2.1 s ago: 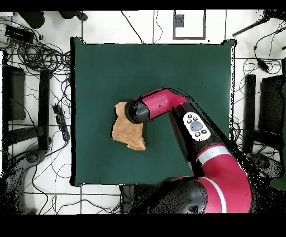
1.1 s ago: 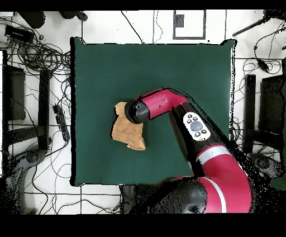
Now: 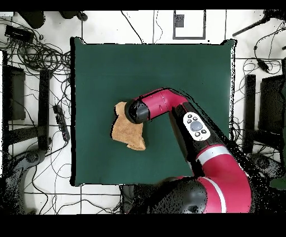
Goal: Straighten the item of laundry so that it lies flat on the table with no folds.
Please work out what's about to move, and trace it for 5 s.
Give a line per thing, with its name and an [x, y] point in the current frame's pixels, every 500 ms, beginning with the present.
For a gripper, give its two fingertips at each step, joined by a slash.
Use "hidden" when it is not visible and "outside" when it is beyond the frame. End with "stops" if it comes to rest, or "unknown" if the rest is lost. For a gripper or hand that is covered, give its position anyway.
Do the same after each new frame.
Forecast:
tan towel: [129, 125] [129, 125] [129, 125] [129, 125] [129, 125] [129, 125] [128, 127] [127, 129] [127, 131] stops
gripper: [137, 104]/[137, 104] [137, 104]/[137, 104] [137, 104]/[137, 104] [137, 104]/[137, 104] [137, 104]/[137, 104] [138, 105]/[138, 105] [137, 106]/[137, 106] [139, 115]/[139, 115] [139, 118]/[139, 118] stops

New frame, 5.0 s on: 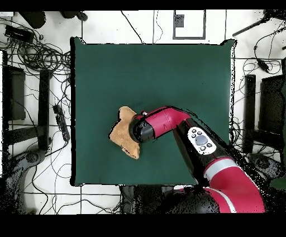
gripper: [138, 119]/[138, 119] [138, 119]/[142, 114] [137, 118]/[144, 113] [137, 118]/[144, 113] [137, 117]/[144, 113] [137, 117]/[144, 113] [137, 117]/[144, 113] [136, 118]/[142, 113] [136, 118]/[143, 113] [140, 113]/[140, 113] [140, 113]/[140, 113]

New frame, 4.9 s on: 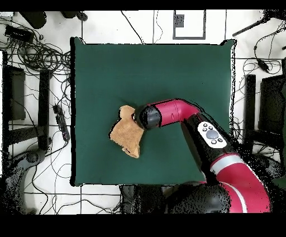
gripper: [140, 113]/[140, 113] [140, 114]/[140, 114] [140, 114]/[140, 114] [140, 115]/[140, 115] [138, 118]/[138, 118] [139, 119]/[139, 119] [137, 122]/[137, 122] [136, 123]/[141, 117] [136, 122]/[142, 116] stops

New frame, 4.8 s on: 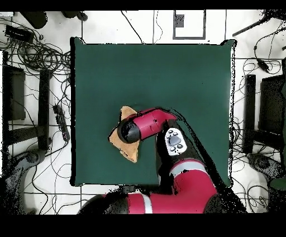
tan towel: [127, 134] [127, 133] [128, 132] [129, 131] [130, 131] [130, 131] [130, 131] [130, 131] [134, 130] [150, 123] [180, 107]
gripper: [136, 121]/[143, 116] [136, 120]/[144, 116] [136, 120]/[144, 116] [140, 117]/[141, 116] [141, 116]/[141, 116] [141, 116]/[141, 116] [141, 116]/[141, 116] [141, 116]/[141, 116] [145, 115]/[145, 115] [168, 107]/[168, 107] [211, 98]/[211, 98]

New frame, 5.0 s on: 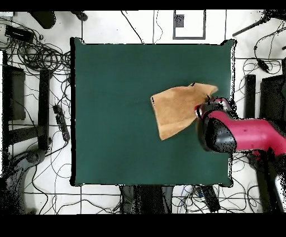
tan towel: [180, 107] [187, 106] [191, 106] [191, 106] [197, 104] [210, 98] [218, 90] [222, 80] [231, 69] [227, 64] [210, 60]
gripper: [210, 98]/[210, 98] [219, 99]/[219, 99] [210, 100]/[210, 100] [209, 100]/[209, 100] [216, 98]/[216, 98] [239, 90]/[239, 90] [241, 84]/[241, 84] [238, 73]/[238, 73] [253, 63]/[253, 63] [246, 58]/[246, 58] [223, 52]/[223, 52]

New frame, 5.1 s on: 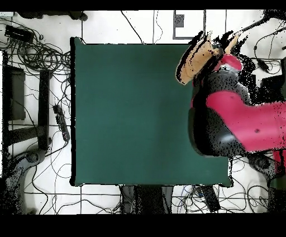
tan towel: [206, 59] [176, 55] [155, 49] [156, 35] [157, 27] [134, 28] [143, 32] [150, 42] [151, 48] [151, 52] [151, 57]
gripper: [217, 52]/[217, 52] [178, 51]/[178, 50] [155, 46]/[155, 46] [156, 29]/[156, 29] [160, 16]/[160, 16] [134, 11]/[134, 11] [145, 26]/[145, 26] [156, 44]/[156, 44] [154, 58]/[154, 58] [149, 71]/[149, 71] [154, 85]/[154, 85]

